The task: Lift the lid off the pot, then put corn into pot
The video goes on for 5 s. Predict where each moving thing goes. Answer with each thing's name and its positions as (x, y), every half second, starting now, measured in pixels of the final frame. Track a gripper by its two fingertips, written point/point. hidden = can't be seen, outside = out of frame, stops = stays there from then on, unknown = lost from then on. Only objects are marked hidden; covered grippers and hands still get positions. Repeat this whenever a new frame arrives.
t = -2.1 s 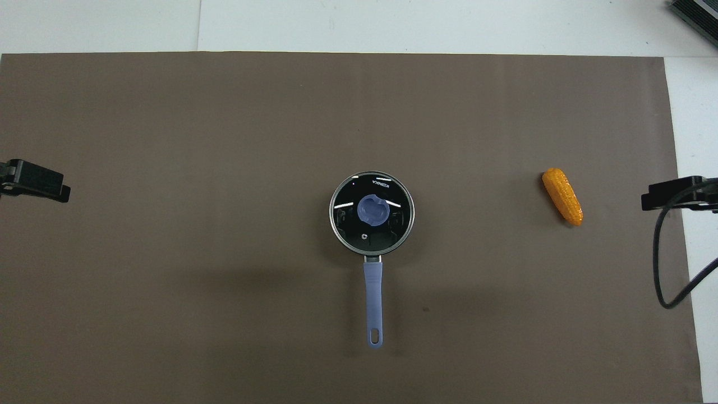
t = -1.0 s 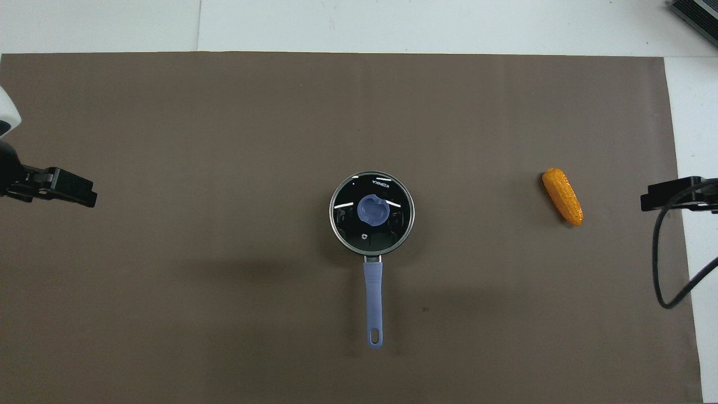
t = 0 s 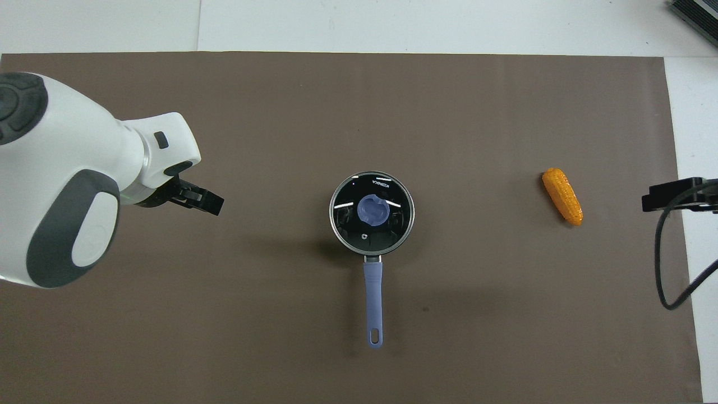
glass lid with blue knob: (371, 213) (371, 213) (371, 213) (371, 213) (371, 213) (371, 213) (368, 208) (344, 187) (276, 166) (198, 173) (147, 196)
yellow corn cob: (562, 196) (562, 196) (562, 196) (562, 196) (562, 196) (563, 196) (570, 192) (587, 188) (580, 194) (495, 204) (415, 209)
robot's left gripper: (213, 205)/(165, 189) (278, 207)/(236, 188) (331, 210)/(288, 195) (382, 222)/(338, 213) (391, 213)/(349, 206) (393, 213)/(351, 206) (385, 208)/(357, 204) (362, 182)/(333, 180) (284, 157)/(254, 156) (211, 170)/(183, 165) (156, 195)/(128, 188)
robot's right gripper: (715, 205)/(649, 203) (680, 192)/(621, 198) (631, 173)/(587, 188) (597, 168)/(560, 185) (584, 177)/(550, 194) (578, 180)/(550, 194) (568, 183)/(556, 190) (594, 175)/(579, 182) (591, 176)/(573, 181) (493, 193)/(474, 196) (418, 208)/(399, 210)

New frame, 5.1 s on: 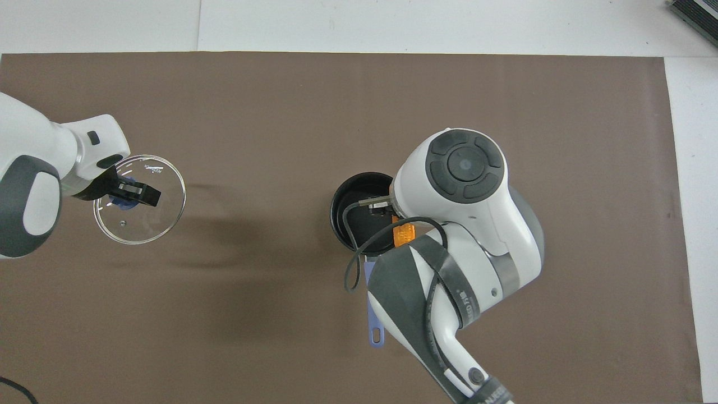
glass lid with blue knob: (139, 200) (115, 227) (120, 241) stops
yellow corn cob: (404, 210) (375, 213) (367, 214) (371, 215) (377, 216) stops
robot's left gripper: (149, 200)/(120, 193) (119, 229)/(91, 222) (132, 246)/(108, 240) (129, 235)/(89, 226) (108, 197)/(62, 192) (121, 173)/(71, 174) (103, 169)/(46, 169) (94, 189)/(35, 190) (90, 194)/(31, 195) (82, 186)/(21, 187) (85, 180)/(24, 180)
robot's right gripper: (410, 207)/(392, 208) (377, 205)/(361, 207) (375, 208)/(359, 211) (378, 211)/(362, 213) (389, 206)/(354, 210) (436, 182)/(389, 183) (545, 176)/(490, 177) (619, 198)/(562, 201) (687, 201)/(627, 200) outside/(662, 197) outside/(656, 197)

